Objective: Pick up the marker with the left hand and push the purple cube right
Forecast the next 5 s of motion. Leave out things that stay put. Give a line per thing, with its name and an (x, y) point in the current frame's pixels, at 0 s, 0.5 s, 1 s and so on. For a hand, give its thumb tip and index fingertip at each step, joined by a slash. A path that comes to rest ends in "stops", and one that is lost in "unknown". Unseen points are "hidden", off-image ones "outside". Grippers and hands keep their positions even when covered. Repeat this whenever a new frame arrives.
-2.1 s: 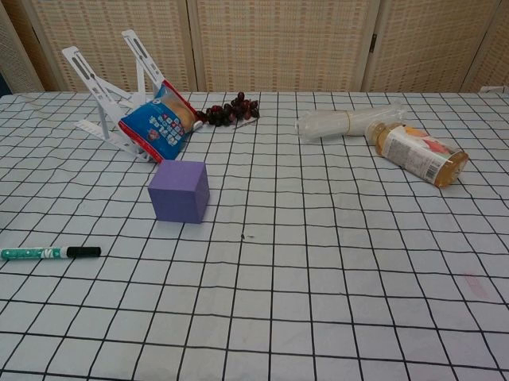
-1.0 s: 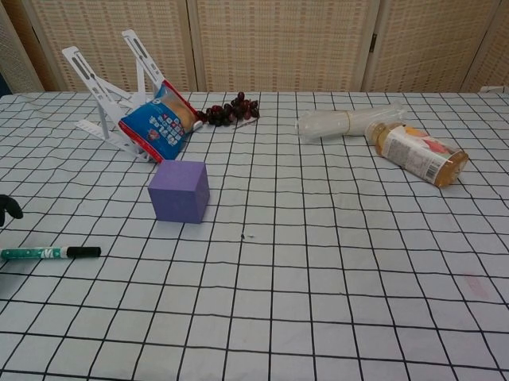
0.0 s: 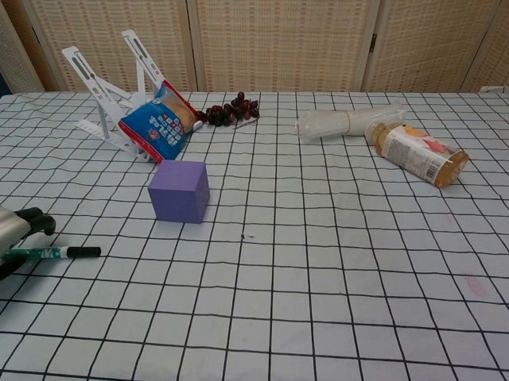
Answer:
green marker with black cap: (49, 253) (49, 253) (49, 252) (42, 232) (53, 180) (78, 175) (101, 180) (139, 180) (160, 177) (149, 179) (141, 182)
purple cube: (180, 190) (180, 190) (180, 190) (180, 190) (180, 190) (180, 190) (180, 190) (206, 190) (218, 187) (210, 190) (204, 193)
left five-fingered robot hand: (24, 257)/(49, 233) (29, 266)/(52, 244) (30, 260)/(45, 243) (24, 240)/(38, 224) (39, 191)/(51, 174) (65, 183)/(76, 170) (86, 186)/(98, 174) (125, 186)/(138, 173) (148, 186)/(160, 172) (138, 187)/(149, 173) (129, 189)/(140, 176)

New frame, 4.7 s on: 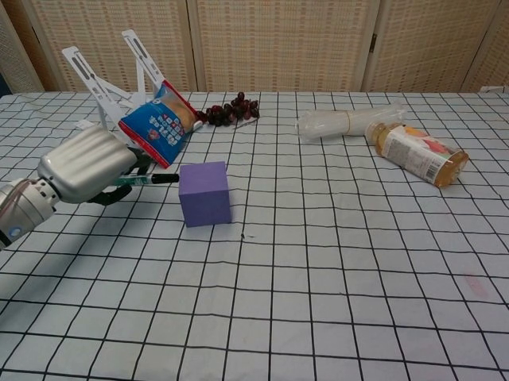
green marker with black cap: (141, 180) (141, 183) (143, 184) (151, 187) (173, 192) (169, 189) (159, 182) (189, 177) (222, 186) (254, 201) (201, 193)
purple cube: (204, 193) (204, 193) (205, 193) (211, 194) (234, 195) (245, 196) (244, 196) (250, 197) (283, 204) (317, 213) (324, 214)
left five-fingered robot hand: (130, 187)/(141, 174) (128, 190)/(140, 177) (130, 190)/(143, 177) (136, 191)/(151, 179) (158, 194)/(174, 183) (154, 191)/(170, 178) (143, 185)/(159, 172) (172, 180)/(187, 167) (205, 188)/(222, 175) (237, 203)/(255, 190) (183, 198)/(201, 183)

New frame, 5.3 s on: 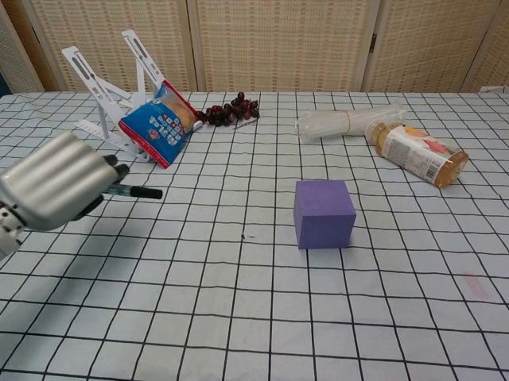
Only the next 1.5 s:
green marker with black cap: (120, 190) (60, 238) (67, 243) (72, 248)
left five-fingered robot hand: (102, 198)/(118, 181) (44, 248)/(57, 231) outside outside

